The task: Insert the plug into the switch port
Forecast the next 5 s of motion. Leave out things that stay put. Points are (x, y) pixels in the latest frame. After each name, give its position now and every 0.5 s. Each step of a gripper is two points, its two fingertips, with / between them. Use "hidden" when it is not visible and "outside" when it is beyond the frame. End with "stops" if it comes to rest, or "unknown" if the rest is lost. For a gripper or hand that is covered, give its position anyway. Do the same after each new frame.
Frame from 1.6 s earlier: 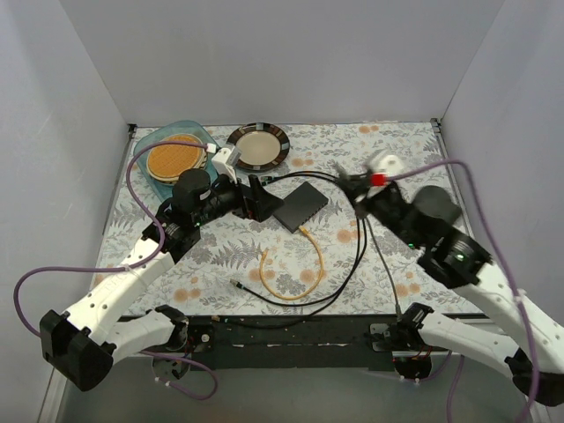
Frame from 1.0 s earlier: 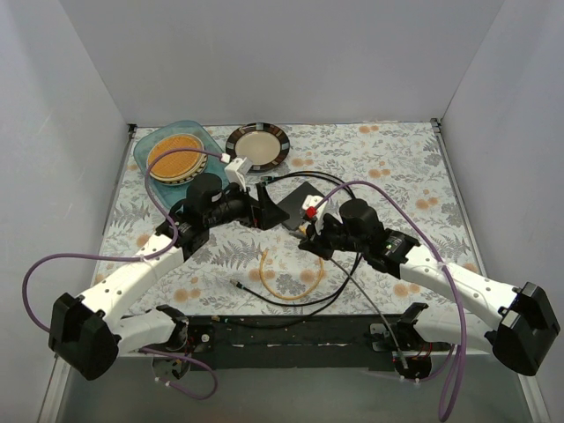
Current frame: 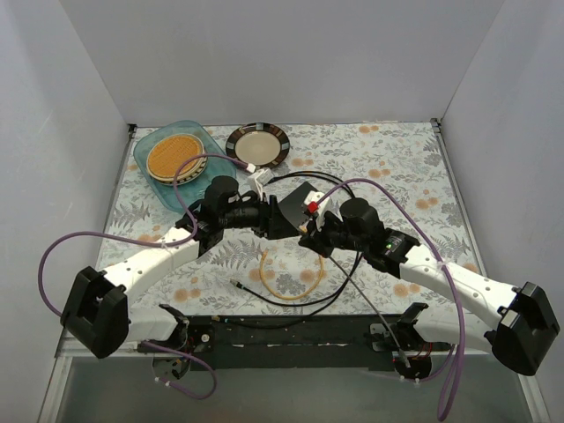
gray network cable: (358, 287) (359, 286) (361, 285) (349, 235) (353, 227) (355, 243) (354, 252) (361, 251) (368, 248) stops
robot's left gripper: (291, 228)/(298, 231) (298, 219)/(305, 219) (308, 221)/(312, 221) (300, 185)/(304, 185) (292, 184)/(294, 188) (287, 209)/(288, 214) (290, 209)/(292, 214) (283, 186)/(295, 207) (295, 189)/(302, 198) (298, 196)/(301, 200) (301, 201)/(303, 203)
robot's right gripper: (299, 241)/(300, 240) (302, 235)/(302, 234) (307, 229)/(307, 229) (302, 219)/(321, 199) (308, 204)/(331, 176) (291, 223)/(302, 197) (288, 218)/(289, 215) (297, 212)/(297, 212) (304, 215)/(304, 215) (307, 213)/(307, 213) (308, 212)/(308, 212)

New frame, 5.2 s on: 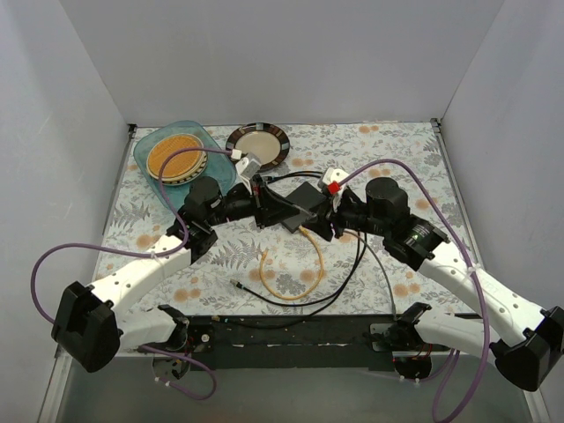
gray network cable: (365, 248) (356, 256) (357, 256) (357, 256) (360, 254) (373, 247) (379, 250) (376, 257) (372, 259) (366, 258) (364, 258)
robot's left gripper: (298, 206)/(299, 208) (288, 224)/(289, 228) (288, 226)/(289, 231) (288, 227)/(289, 232) (282, 203)/(294, 229) (272, 187)/(295, 193) (268, 189)/(294, 190) (272, 189)/(296, 190) (279, 196)/(301, 198) (283, 199)/(303, 201) (284, 200)/(303, 202)
robot's right gripper: (301, 223)/(309, 209) (296, 238)/(300, 212) (292, 241)/(293, 227) (291, 236)/(291, 230) (292, 227)/(292, 227) (309, 218)/(309, 218) (314, 217)/(314, 217) (323, 224)/(323, 224) (327, 233)/(327, 233) (319, 229)/(319, 229) (316, 226)/(316, 226)

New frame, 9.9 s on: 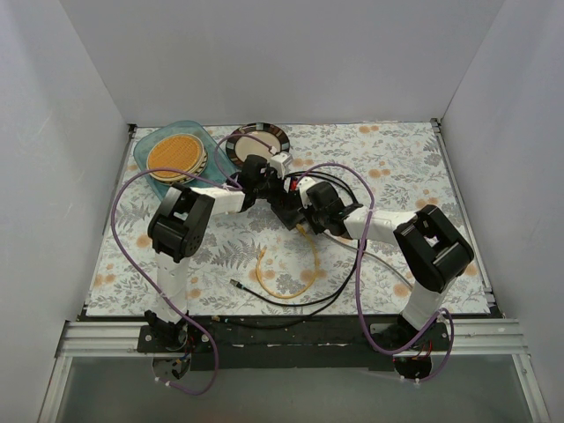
black network switch: (295, 204) (295, 206) (295, 208) (294, 209) (293, 209) (284, 208) stops
robot's left gripper: (290, 198)/(305, 205) (290, 200)/(303, 209) (289, 203)/(302, 212) (290, 204)/(303, 212) (288, 204)/(303, 211) (271, 203)/(294, 203) (262, 204)/(287, 200) (256, 176)/(281, 175) (240, 206)/(266, 203) (228, 208)/(256, 202) (198, 216)/(225, 200)
robot's right gripper: (312, 222)/(312, 222) (312, 222)/(312, 222) (312, 224)/(312, 224) (312, 226)/(312, 226) (313, 226)/(313, 226) (301, 220)/(303, 219) (299, 215)/(309, 208) (299, 209)/(322, 194) (293, 245)/(312, 225) (256, 275)/(270, 254) (239, 284)/(246, 270)

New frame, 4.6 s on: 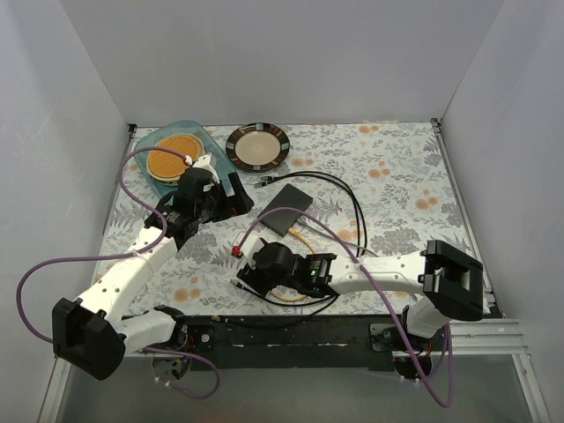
black network cable: (319, 242) (319, 242) (319, 242) (324, 238) (336, 228) (340, 227) (340, 227) (340, 227) (339, 222) (332, 210) (332, 218)
robot's left gripper: (222, 209)/(251, 201) (196, 217)/(222, 200) (196, 218)/(221, 201) (200, 217)/(226, 203) (244, 211)/(263, 205) (284, 228)/(299, 223) (295, 229)/(306, 225) (304, 229)/(307, 228) (293, 221)/(296, 220) (275, 210)/(277, 211) (281, 218)/(283, 220)
robot's right gripper: (250, 280)/(261, 261) (239, 285)/(245, 272) (238, 287)/(238, 287) (247, 282)/(247, 282) (290, 241)/(290, 241) (310, 236)/(310, 236) (308, 236)/(308, 236) (308, 236)/(308, 236) (298, 241)/(317, 226) (288, 238)/(304, 216) (285, 237)/(290, 221)

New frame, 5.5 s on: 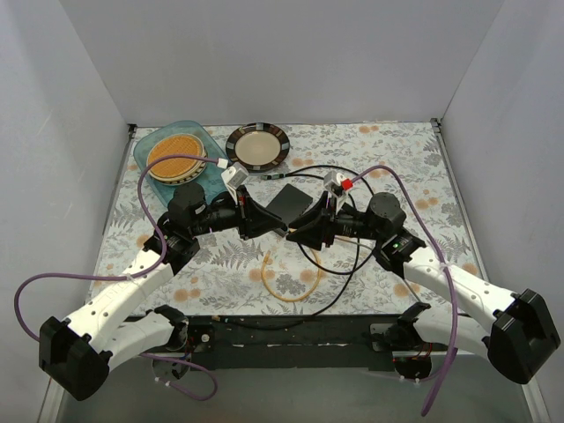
black network cable: (332, 219) (332, 219) (333, 220) (349, 223) (378, 228) (394, 233) (398, 230) (398, 229) stops
robot's left gripper: (281, 219)/(283, 221) (282, 219)/(283, 222) (282, 220)/(283, 222) (267, 205)/(287, 216) (265, 189)/(291, 191) (258, 197)/(282, 193) (265, 197)/(286, 196) (269, 198)/(288, 196) stops
robot's right gripper: (286, 235)/(288, 225) (284, 233)/(285, 227) (284, 230)/(284, 230) (292, 228)/(292, 228) (322, 229)/(322, 229) (322, 217)/(322, 217) (319, 218)/(319, 218) (316, 221)/(316, 221) (314, 222)/(314, 222) stops

